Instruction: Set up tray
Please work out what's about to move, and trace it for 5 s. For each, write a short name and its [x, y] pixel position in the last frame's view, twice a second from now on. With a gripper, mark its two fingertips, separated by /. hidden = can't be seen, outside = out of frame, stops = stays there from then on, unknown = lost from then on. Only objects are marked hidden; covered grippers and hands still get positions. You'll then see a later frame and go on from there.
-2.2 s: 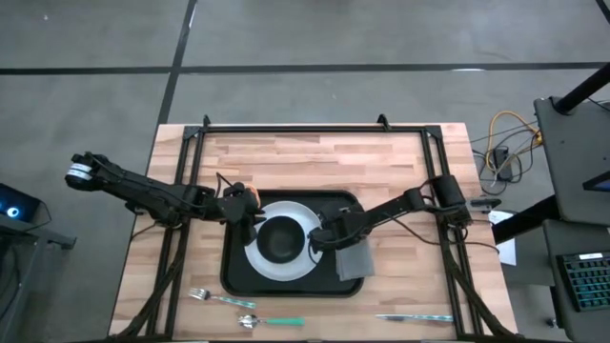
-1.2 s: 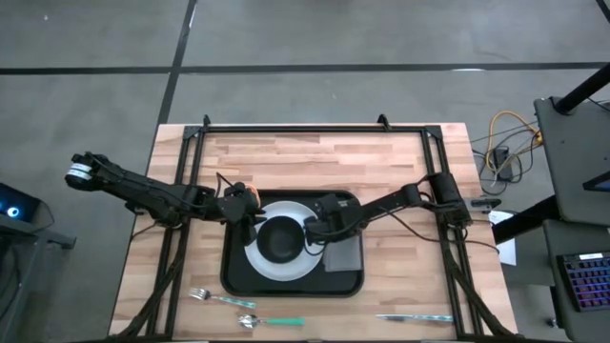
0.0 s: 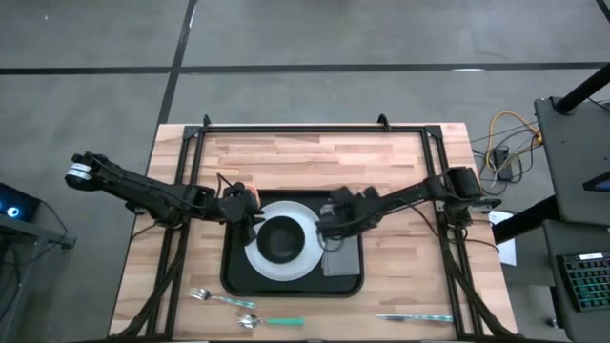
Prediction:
robot's left gripper: [264, 212]/[265, 217] [255, 234]/[256, 240] [249, 271]/[249, 272] [228, 303]/[227, 310] [216, 300]/[214, 309] [226, 302]/[224, 310] [234, 303]/[233, 312] [240, 300]/[239, 308] [246, 301]/[245, 309] stops
robot's right gripper: [342, 205]/[350, 200] [364, 227]/[374, 217] [373, 234]/[383, 221] [380, 248]/[387, 233] [382, 256]/[388, 241] [383, 258]/[389, 243] stops

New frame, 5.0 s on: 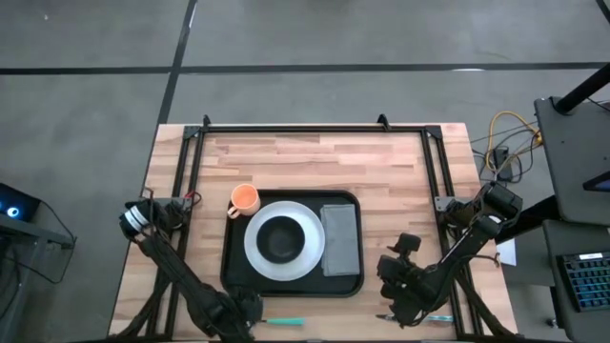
fork with patterned handle: hidden [226, 283] [249, 264] [273, 245] [296, 226] [294, 230] [292, 227] [295, 220] [299, 214] [301, 211] [301, 210]
robot's left gripper: [248, 305]/[248, 306] [247, 295]/[246, 296] [264, 266]/[263, 268] [296, 250]/[295, 251] [313, 250]/[312, 251] [306, 255]/[305, 256] [300, 243]/[298, 243] [302, 239]/[301, 239] [305, 229]/[303, 229] [301, 218]/[299, 218] [305, 217]/[304, 217]
robot's right gripper: [382, 262]/[388, 247] [366, 247]/[376, 234] [354, 216]/[366, 205] [347, 209]/[359, 198] [343, 212]/[356, 204] [338, 218]/[349, 207] [326, 208]/[333, 195] [316, 195]/[321, 185] [301, 201]/[304, 189] [301, 197]/[305, 185] [297, 198]/[301, 186]

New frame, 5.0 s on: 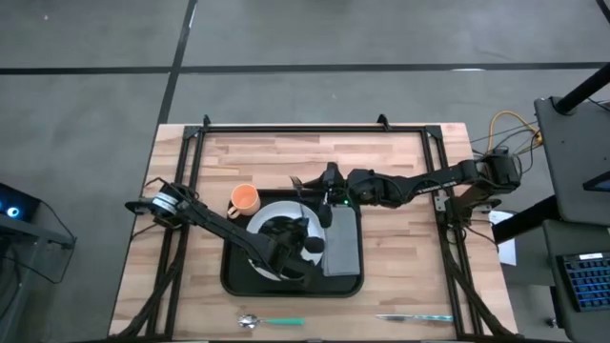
fork with patterned handle: [301, 210] [308, 211] [323, 215] [341, 229] [331, 240] [334, 240] [336, 241] [332, 246] [333, 248] stops
robot's left gripper: [305, 217]/[304, 217] [312, 218]/[308, 218] [303, 220]/[298, 221] [277, 205]/[277, 210] [260, 188]/[262, 195] [260, 188]/[262, 195] [260, 188]/[262, 195] [261, 188]/[262, 195] [261, 189]/[262, 196] stops
robot's right gripper: [297, 198]/[301, 186] [298, 197]/[298, 196] [315, 187]/[315, 187] [338, 216]/[338, 216] [326, 231]/[326, 231] [331, 230]/[331, 230] [332, 230]/[332, 230] [324, 236]/[324, 236] [327, 236]/[327, 236] [328, 237]/[332, 237] [339, 237]/[345, 235]

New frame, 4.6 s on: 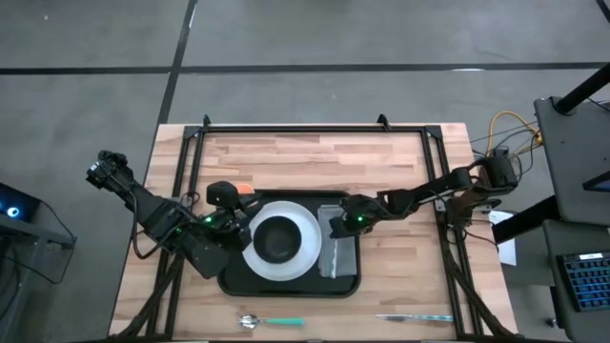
robot's left gripper: [261, 193]/[262, 201] [261, 193]/[262, 201] [261, 193]/[262, 201] [262, 193]/[263, 201] [262, 193]/[264, 201] [262, 193]/[264, 201] [262, 193]/[264, 201] [262, 193]/[264, 201] [262, 193]/[264, 201] [264, 201]/[266, 209] [270, 217]/[271, 224]
robot's right gripper: [330, 237]/[334, 236] [338, 237]/[344, 235] [341, 239]/[343, 238] [333, 235]/[333, 235] [338, 237]/[339, 237] [341, 241]/[341, 241] [339, 239]/[339, 239] [338, 235]/[338, 235] [333, 234]/[333, 234] [346, 242]/[346, 242] [404, 300]/[405, 294]

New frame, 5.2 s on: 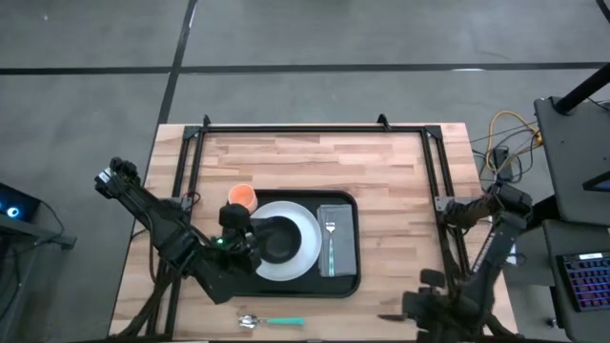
knife with patterned handle: [416, 317] [416, 317] [416, 317] [417, 320] [410, 313] [367, 261] [332, 233] [337, 232] [339, 235] [339, 240] [338, 242]
robot's left gripper: [272, 219]/[273, 226] [274, 221]/[275, 229] [274, 221]/[275, 229] [274, 222]/[275, 230] [275, 223]/[276, 231] [274, 225]/[276, 234] [265, 212]/[268, 221] [230, 211]/[230, 220] [212, 237]/[207, 246] [212, 238]/[207, 246] [212, 243]/[206, 251]
robot's right gripper: [417, 314]/[417, 304] [424, 324]/[424, 314] [419, 326]/[419, 316] [418, 325]/[418, 316] [416, 311]/[416, 311] [371, 268]/[371, 267] [335, 238]/[335, 238] [341, 234]/[341, 234] [340, 239]/[340, 239] [340, 243]/[340, 243] [338, 244]/[341, 244]

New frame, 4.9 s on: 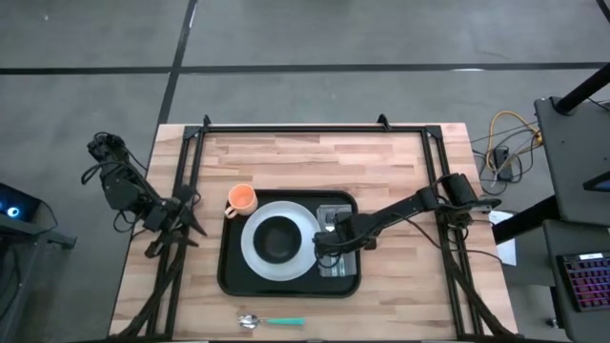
robot's left gripper: [212, 241]/[207, 250] [212, 243]/[207, 252] [238, 232]/[237, 241] [261, 270]/[261, 280] [286, 307]/[287, 316] [259, 315]/[261, 324] [258, 316]/[260, 325] [267, 317]/[268, 326] [278, 317]/[279, 326] [281, 317]/[281, 326] [276, 313]/[276, 316]
robot's right gripper: [338, 244]/[341, 244] [334, 240]/[341, 239] [322, 272]/[327, 263] [339, 280]/[343, 266] [350, 274]/[352, 258] [358, 286]/[358, 267] [358, 287]/[359, 267] [358, 288]/[359, 268] [359, 289]/[360, 268] [360, 290]/[360, 269] [363, 293]/[363, 273]

